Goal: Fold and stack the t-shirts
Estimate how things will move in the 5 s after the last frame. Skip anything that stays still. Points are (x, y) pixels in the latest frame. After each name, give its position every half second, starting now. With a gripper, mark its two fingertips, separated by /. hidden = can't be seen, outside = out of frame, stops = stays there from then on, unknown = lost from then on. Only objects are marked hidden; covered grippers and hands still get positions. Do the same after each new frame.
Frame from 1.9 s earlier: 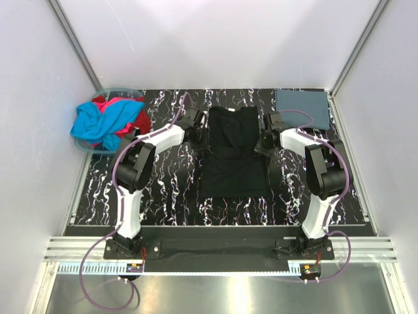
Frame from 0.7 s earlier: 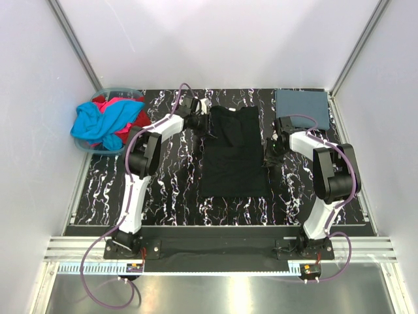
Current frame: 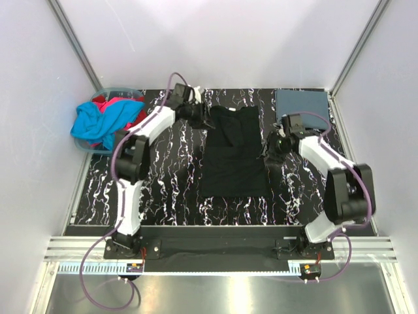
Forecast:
black t-shirt: (234, 154) (234, 154) (234, 154) (234, 154) (234, 154) (235, 158) (236, 159) (235, 150) (234, 137) (233, 130) (233, 130)
left gripper: (215, 128)/(212, 122) (207, 173)/(202, 168) (205, 196)/(200, 191) (207, 196)/(202, 193) (205, 195)/(201, 194) (206, 188)/(204, 186) (208, 169)/(206, 167) (207, 145)/(205, 142) (205, 120)/(203, 116) (206, 104)/(204, 99) (216, 106)/(217, 100)
right gripper: (257, 158)/(265, 162) (260, 181)/(268, 187) (263, 193)/(269, 199) (265, 194)/(269, 198) (267, 193)/(270, 195) (271, 189)/(273, 191) (275, 172)/(278, 174) (272, 149)/(275, 152) (265, 125)/(269, 128) (263, 103)/(271, 110) (261, 117)/(269, 124)

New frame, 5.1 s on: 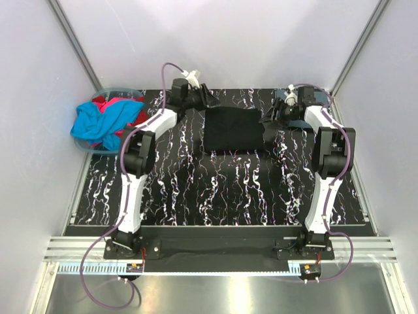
left gripper: (218, 106)/(219, 101) (218, 110)/(219, 106) (201, 109)/(203, 104) (210, 143)/(211, 138) (213, 150)/(212, 145) (210, 152)/(208, 149) (206, 154)/(204, 152) (202, 156)/(200, 154) (203, 141)/(202, 138) (205, 127)/(203, 123) (224, 142)/(222, 137)
right gripper: (260, 120)/(268, 126) (258, 135)/(263, 142) (257, 133)/(263, 142) (258, 140)/(264, 146) (257, 142)/(262, 147) (257, 144)/(262, 147) (258, 148)/(261, 150) (258, 153)/(260, 156) (254, 146)/(258, 149) (251, 140)/(256, 142) (251, 145)/(256, 148)

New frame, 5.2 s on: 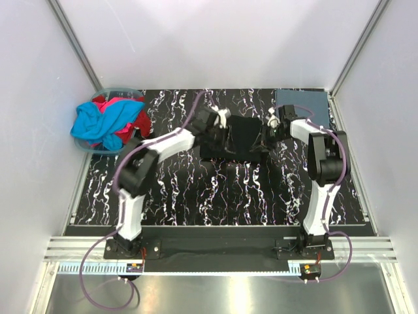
black t-shirt: (231, 137) (233, 135) (233, 135) (233, 135) (232, 135) (232, 135) (232, 135) (232, 135) (232, 134) (238, 128) (257, 118)
left gripper: (234, 153)/(231, 147) (225, 153)/(222, 149) (225, 143)/(222, 138) (218, 147)/(215, 144) (216, 140)/(213, 136) (212, 135)/(210, 132) (205, 124)/(205, 119) (207, 148)/(206, 142) (207, 146)/(205, 142) stops
right gripper: (251, 149)/(257, 152) (254, 142)/(259, 145) (257, 140)/(263, 144) (256, 140)/(261, 142) (259, 130)/(264, 133) (256, 123)/(260, 125) (256, 115)/(264, 121) (252, 123)/(262, 128) (254, 120)/(261, 123) (259, 110)/(263, 111) (274, 95)/(277, 97)

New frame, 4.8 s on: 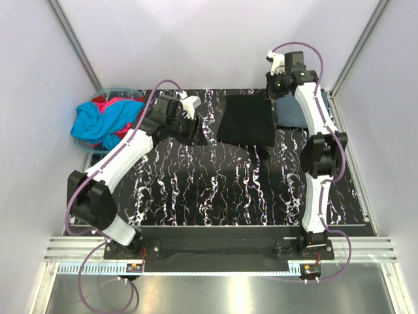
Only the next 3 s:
black t-shirt: (248, 120) (272, 115) (292, 105) (299, 105) stops
left gripper: (207, 145)/(206, 141) (208, 144)/(207, 141) (208, 144)/(207, 141) (213, 148)/(212, 145) (212, 150)/(213, 146) (195, 150)/(205, 141) (178, 155)/(195, 140)
right gripper: (267, 97)/(270, 99) (285, 92)/(288, 94) (305, 85)/(309, 87) (311, 87)/(315, 89) (309, 91)/(317, 94) (288, 106)/(303, 117) (274, 125)/(292, 140)

